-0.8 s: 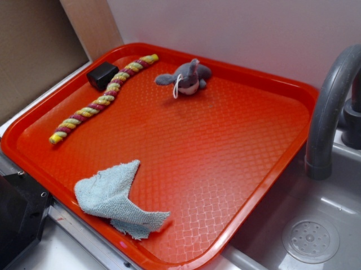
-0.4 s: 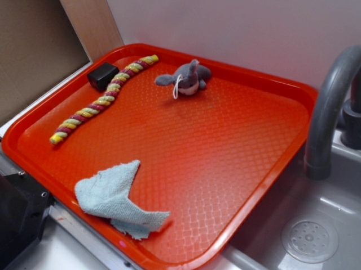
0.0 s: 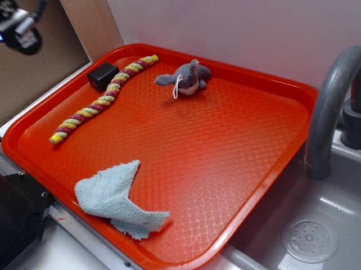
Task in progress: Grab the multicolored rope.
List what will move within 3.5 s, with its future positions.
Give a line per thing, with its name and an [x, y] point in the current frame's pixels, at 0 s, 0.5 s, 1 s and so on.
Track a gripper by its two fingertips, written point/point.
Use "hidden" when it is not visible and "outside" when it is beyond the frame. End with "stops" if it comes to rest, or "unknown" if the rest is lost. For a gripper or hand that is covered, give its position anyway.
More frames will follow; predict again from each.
multicolored twisted rope: [106, 98] [106, 98] [106, 98] [106, 98] [105, 99] [105, 99] [91, 79] [77, 59]
robot's right gripper: [6, 29]/[31, 38] [54, 45]/[81, 56] [74, 68]/[99, 79] [89, 100]/[111, 113] [97, 104]/[115, 118] [101, 105]/[113, 114] [90, 84]/[100, 91] [65, 29]/[77, 34]

